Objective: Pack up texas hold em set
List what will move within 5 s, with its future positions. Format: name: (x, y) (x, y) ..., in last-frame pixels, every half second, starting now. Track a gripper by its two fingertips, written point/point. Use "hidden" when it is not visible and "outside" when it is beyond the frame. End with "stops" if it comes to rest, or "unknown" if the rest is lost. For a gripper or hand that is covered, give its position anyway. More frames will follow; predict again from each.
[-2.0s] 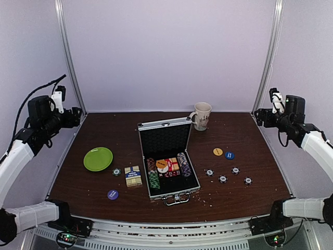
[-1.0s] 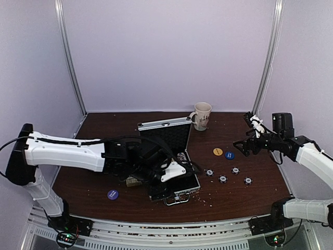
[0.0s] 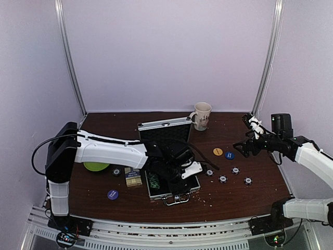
aluminium poker case: (168, 159) (168, 159) (168, 157) (168, 153) stops
robot's left gripper: (184, 179)/(188, 193) (183, 181)/(186, 192) (183, 187)/(184, 195) (187, 177)/(189, 184) (181, 170)/(186, 182) (158, 164)/(162, 181) (162, 165)/(165, 181) (159, 163)/(163, 178) (160, 162)/(164, 177) (150, 161)/(155, 177) (118, 162)/(125, 169)

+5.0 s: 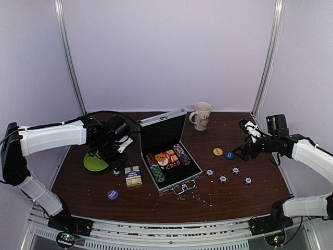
robot's left gripper: (117, 163)/(124, 169) (112, 166)/(122, 171) (113, 169)/(123, 174) (113, 169)/(123, 174) (112, 167)/(120, 171) (111, 169)/(121, 173) (110, 166)/(120, 170) (111, 170)/(120, 174) (112, 173)/(117, 175) (134, 178)/(139, 184) (158, 171)/(161, 178)

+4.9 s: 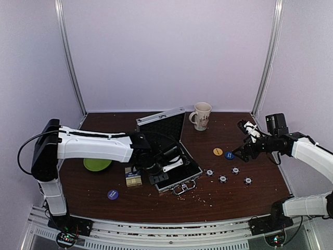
robot's left gripper: (159, 170)/(162, 178) (160, 174)/(162, 182) (162, 174)/(164, 182) (161, 174)/(164, 186) (163, 172)/(166, 185) (162, 169)/(164, 184) (161, 170)/(163, 185) (158, 165)/(161, 178) (160, 160)/(164, 174) (156, 159)/(164, 170) (162, 156)/(171, 165)
robot's right gripper: (232, 153)/(243, 141) (232, 153)/(243, 141) (232, 153)/(243, 141) (232, 153)/(243, 141) (232, 153)/(243, 142) (232, 153)/(243, 142) (232, 154)/(242, 143) (231, 155)/(242, 144) (231, 156)/(242, 144) (230, 148)/(239, 138) (222, 152)/(232, 143)

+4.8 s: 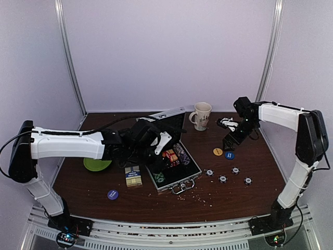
yellow blind button: (217, 152) (217, 152) (217, 152) (217, 152) (217, 152) (217, 152) (217, 152) (217, 152) (216, 157) (216, 162) (216, 163)
robot's left gripper: (161, 156)/(170, 165) (160, 158)/(170, 167) (160, 159)/(170, 167) (160, 158)/(170, 167) (157, 160)/(166, 169) (154, 155)/(164, 165) (154, 156)/(164, 165) (153, 155)/(163, 164) (152, 155)/(162, 165) (150, 158)/(160, 167) (149, 158)/(159, 167)
robot's right gripper: (224, 150)/(234, 139) (217, 153)/(226, 145) (215, 152)/(224, 143) (216, 155)/(224, 147) (216, 157)/(223, 148) (211, 165)/(217, 156) (206, 146)/(218, 141) (208, 150)/(223, 148) (200, 157)/(212, 154) (204, 158)/(216, 150) (211, 162)/(222, 154)

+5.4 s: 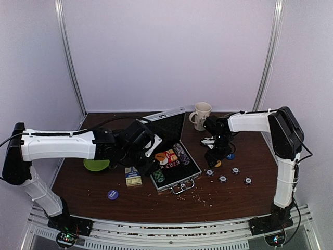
yellow blind button: (216, 163) (215, 164) hidden hidden hidden hidden hidden hidden (163, 154) (162, 155) hidden
robot's left gripper: (148, 159)/(159, 168) (147, 159)/(157, 168) (145, 159)/(156, 168) (118, 157)/(132, 161) (111, 157)/(125, 160) stops
robot's right gripper: (211, 167)/(220, 160) (211, 167)/(217, 162) (212, 158)/(219, 153) (186, 162)/(191, 155) (167, 155)/(173, 148) (169, 159)/(174, 152) (168, 159)/(176, 149) (175, 160)/(175, 160) (174, 161)/(174, 161) (171, 158)/(171, 158) (165, 166)/(165, 166)

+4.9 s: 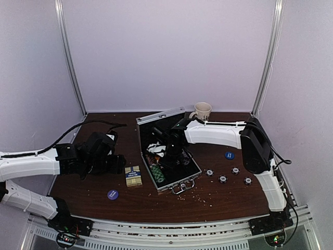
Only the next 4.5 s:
robot's right gripper: (166, 167)/(166, 166) (163, 160)/(163, 160) (164, 165)/(164, 165) (165, 159)/(165, 159) (167, 159)/(167, 159) (167, 159)/(167, 159) (166, 158)/(166, 158) (169, 161)/(169, 161) (165, 155)/(165, 155) (173, 164)/(173, 164)

